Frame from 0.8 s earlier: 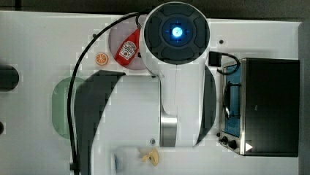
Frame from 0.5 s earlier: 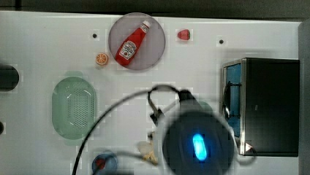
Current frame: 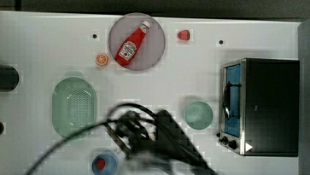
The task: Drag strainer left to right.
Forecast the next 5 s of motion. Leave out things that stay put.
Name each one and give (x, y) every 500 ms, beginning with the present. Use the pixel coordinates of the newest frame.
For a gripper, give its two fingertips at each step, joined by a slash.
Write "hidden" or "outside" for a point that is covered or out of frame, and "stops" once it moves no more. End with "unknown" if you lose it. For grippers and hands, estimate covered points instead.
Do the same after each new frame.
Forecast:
green oval strainer: (74, 108) (74, 108) (74, 108) (74, 108) (74, 108) (74, 108) (79, 106) (86, 105) (99, 104) (112, 103) (127, 103)
gripper: (161, 155)/(135, 121) (73, 133)/(55, 108) (54, 132)/(47, 108) (65, 118)/(62, 97) (85, 116)/(85, 96) (81, 115)/(81, 96) (87, 110)/(87, 91) (100, 111)/(102, 92) (116, 110)/(116, 91) (127, 109)/(128, 89) (142, 108)/(142, 89)

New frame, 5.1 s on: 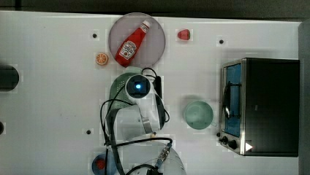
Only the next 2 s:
green oval strainer: (131, 103) (147, 107) (157, 105) (167, 104) (167, 104)
gripper: (145, 109)/(145, 90) (160, 112)/(159, 92) (171, 110)/(171, 90) (180, 109)/(180, 89) (178, 113)/(171, 92)

